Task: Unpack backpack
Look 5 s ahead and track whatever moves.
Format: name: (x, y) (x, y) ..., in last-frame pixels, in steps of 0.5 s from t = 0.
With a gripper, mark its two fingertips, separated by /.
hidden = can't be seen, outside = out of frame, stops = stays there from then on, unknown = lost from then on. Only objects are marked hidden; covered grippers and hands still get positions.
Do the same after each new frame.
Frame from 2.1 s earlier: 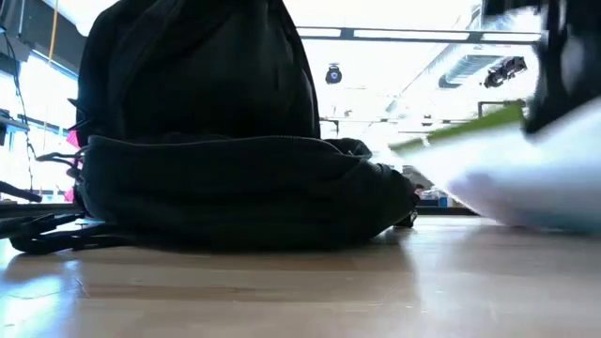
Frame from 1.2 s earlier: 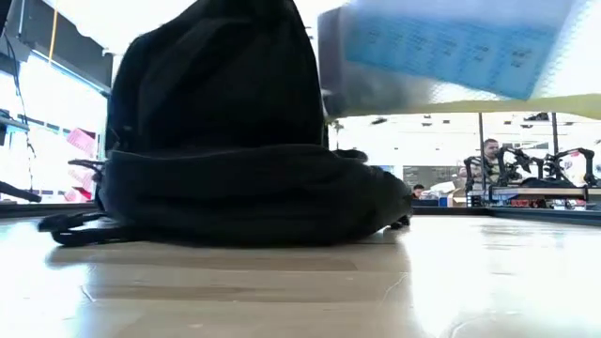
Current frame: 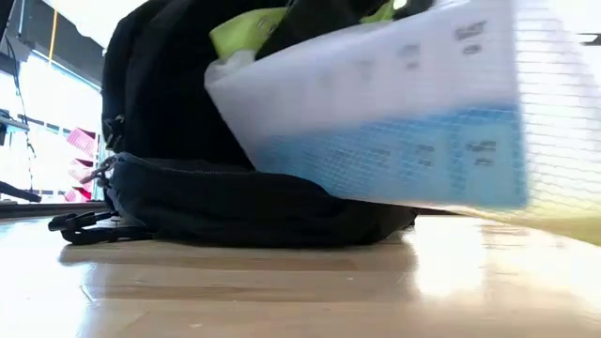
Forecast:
black backpack: (237, 131) (223, 128) (218, 128) (218, 128) (227, 126) (222, 127) (221, 128) (219, 128) (213, 128) (214, 127) (205, 127)
white mesh pouch with green trim: (427, 111) (404, 106) (384, 90) (384, 107) (314, 161) (303, 132) (290, 138) (274, 151) (273, 141) (276, 167) (257, 169)
robot's left gripper: (278, 1)/(278, 1) (253, 3)/(253, 3) outside (253, 2)/(253, 2) (255, 5)/(255, 5) (252, 3)/(252, 3) (252, 6)/(252, 6) (255, 1)/(255, 1) outside outside (239, 15)/(239, 15)
robot's right gripper: (259, 66)/(259, 66) (224, 86)/(221, 79) outside outside (287, 134)/(285, 138) (287, 25)/(287, 26) (382, 50)/(374, 56) (237, 132)/(239, 132) (223, 120)/(223, 120) (218, 188)/(220, 187) (220, 159)/(221, 159)

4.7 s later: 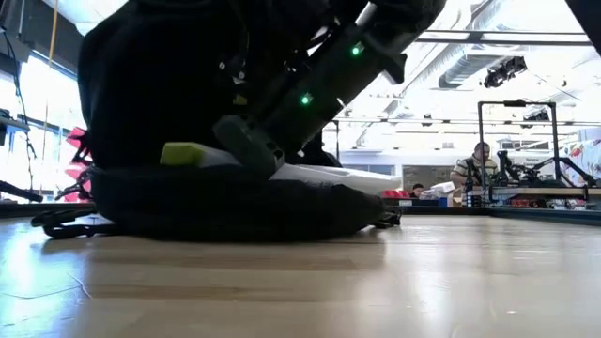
black backpack: (214, 126) (199, 128) (201, 128) (181, 125) (162, 124) (161, 124) (161, 125) (158, 126) (145, 126) (137, 126) (142, 126)
white mesh pouch with green trim: (274, 173) (246, 167) (248, 167) (221, 176) (192, 172) (197, 172) (204, 169) (198, 163) (181, 155) (169, 150) hidden
robot's left gripper: (246, 15)/(246, 15) (233, 22)/(233, 22) (238, 19)/(238, 19) outside (244, 17)/(244, 17) (236, 20)/(236, 20) (264, 7)/(264, 7) (263, 7)/(263, 7) outside outside outside
robot's right gripper: (220, 184)/(222, 183) (230, 127)/(230, 127) (304, 164)/(304, 164) (247, 181)/(247, 181) (246, 159)/(246, 159) (275, 202)/(275, 202) (239, 186)/(239, 186) (221, 151)/(221, 151) (367, 138)/(343, 132) (320, 180)/(289, 155) (291, 163)/(291, 163)

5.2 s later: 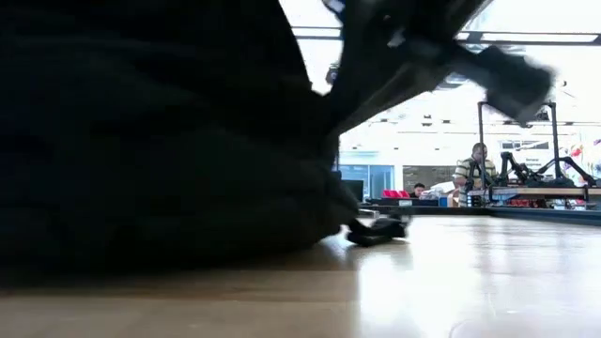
black backpack: (146, 126) (178, 127) (180, 129) (219, 119) (294, 137) (319, 143) (321, 149) (313, 162) (297, 167) (274, 166) (247, 161)
robot's left gripper: outside outside outside (298, 5)/outside outside (224, 20)/(210, 21) outside (341, 80)/(339, 80) (346, 105)/(350, 112) (210, 118)/(210, 119) (168, 141)/(168, 141)
robot's right gripper: (324, 132)/(324, 132) (342, 45)/(342, 45) (336, 141)/(336, 141) (372, 105)/(372, 105) (415, 139)/(415, 139) (434, 123)/(426, 117) (459, 134)/(441, 126) (461, 114)/(440, 111) (460, 58)/(436, 63) (419, 120)/(416, 113) (358, 162)/(366, 161)

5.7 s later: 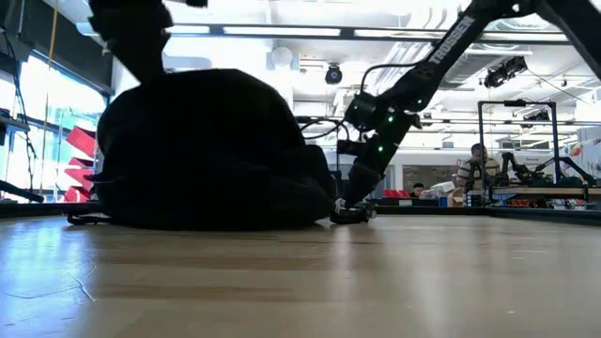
phone wrapped in white cable: (346, 212) (346, 212) (346, 212) (346, 212) (347, 212) (353, 212) (373, 212) (373, 212) (368, 211) (373, 208) (387, 210)
robot's left gripper: (168, 100)/(168, 100) (187, 90)/(187, 90) (188, 88)/(188, 88) (189, 85)/(189, 85) (188, 84)/(188, 84) (188, 85)/(188, 85) (186, 81)/(186, 81) stops
robot's right gripper: (345, 209)/(350, 202) (352, 226)/(352, 218) (369, 223)/(363, 215) (340, 214)/(350, 210) (349, 226)/(357, 221) (364, 233)/(368, 226) (399, 212)/(395, 209) (373, 205)/(379, 207) (338, 192)/(347, 194) (339, 215)/(349, 215) (370, 223)/(376, 225)

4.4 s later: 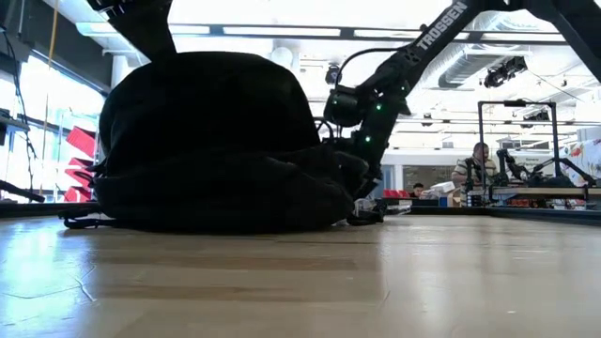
black backpack: (215, 149) (215, 149) (215, 149) (215, 149) (212, 151) (208, 153) (208, 151) (221, 146) (246, 137) (229, 156) (229, 156)
phone wrapped in white cable: (370, 207) (385, 210) (393, 212) (396, 213) (396, 213) (396, 213) (397, 203) (393, 156) (377, 75) (393, 54) (432, 36)
robot's left gripper: (185, 78)/(185, 78) (184, 77)/(184, 77) (185, 76)/(185, 76) (184, 74)/(184, 74) (176, 85)/(176, 85) (166, 87)/(166, 87) (166, 81)/(166, 81) (206, 75)/(206, 75) (276, 12)/(276, 12) outside (195, 78)/(148, 67)
robot's right gripper: (338, 214)/(349, 214) (365, 222)/(372, 225) (374, 218)/(377, 221) (378, 161)/(380, 167) (378, 184)/(375, 187) (365, 219)/(371, 214) (373, 235)/(379, 230) (375, 154)/(375, 154) (354, 56)/(330, 66) (373, 23)/(339, 30) outside/(362, 10)

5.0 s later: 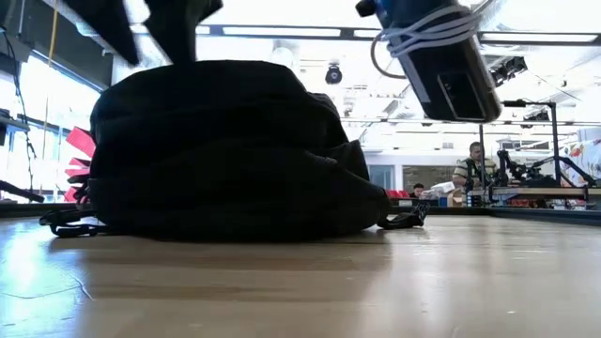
black backpack: (229, 156) (255, 153) (270, 146) (280, 137) (266, 131) (260, 131) (260, 140) (299, 155) (302, 166) (297, 168) (291, 171)
phone wrapped in white cable: (432, 36) (420, 12) (382, 41) (327, 106) hidden hidden hidden hidden hidden hidden hidden
robot's left gripper: (195, 78)/(148, 67) (214, 130)/(212, 130) (294, 9)/(294, 9) outside outside (273, 4)/(273, 4) (240, 59)/(240, 59) (351, 43)/(350, 41) (222, 43)/(197, 35) (236, 143)/(223, 148) (229, 116)/(218, 120)
robot's right gripper: outside/(362, 10) outside outside (301, 118)/(277, 97) (303, 152)/(289, 126) (375, 148)/(341, 122) (471, 125)/(417, 112) (454, 66)/(419, 66) outside/(412, 25) (372, 148)/(386, 132) (399, 96)/(402, 78)

